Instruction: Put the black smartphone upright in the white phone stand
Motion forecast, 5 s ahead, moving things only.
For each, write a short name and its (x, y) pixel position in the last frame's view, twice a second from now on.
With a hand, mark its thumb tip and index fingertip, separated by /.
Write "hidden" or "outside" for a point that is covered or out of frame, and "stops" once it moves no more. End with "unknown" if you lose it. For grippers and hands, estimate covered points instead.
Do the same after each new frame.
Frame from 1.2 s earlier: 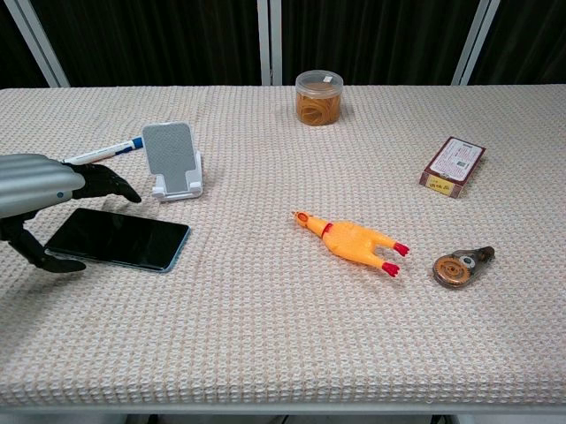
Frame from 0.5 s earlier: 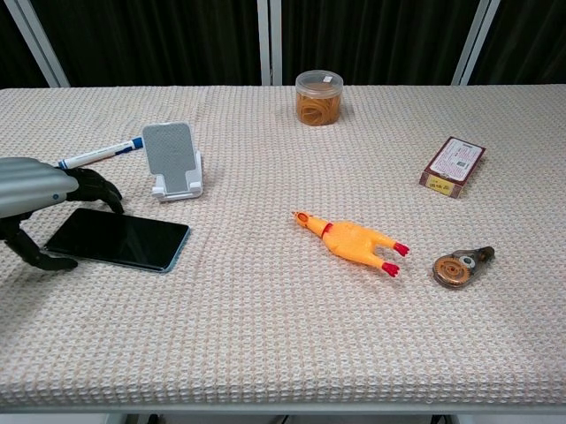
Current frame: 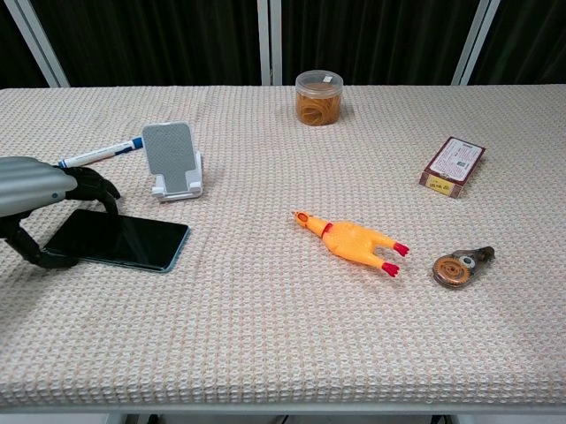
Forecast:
black smartphone: (118, 240) (112, 237) (105, 228) (85, 174) (88, 94) (155, 92) (168, 110) (168, 117) (165, 121) (158, 128) (158, 132)
five-fingered robot hand: (77, 261)/(116, 215) (68, 249)/(115, 205) (59, 238)/(109, 190) (33, 179)/(84, 134) (36, 80)/(91, 48) (115, 62)/(177, 48) (130, 76)/(193, 67) (130, 83)/(192, 74) (125, 87)/(187, 78) (118, 95)/(179, 85) (120, 97)/(180, 88)

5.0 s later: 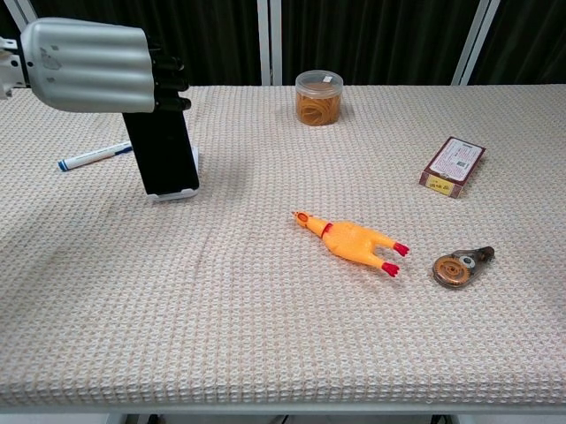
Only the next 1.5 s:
five-fingered robot hand: (120, 97)/(180, 88) (113, 95)/(187, 81) (88, 100)/(195, 67) outside

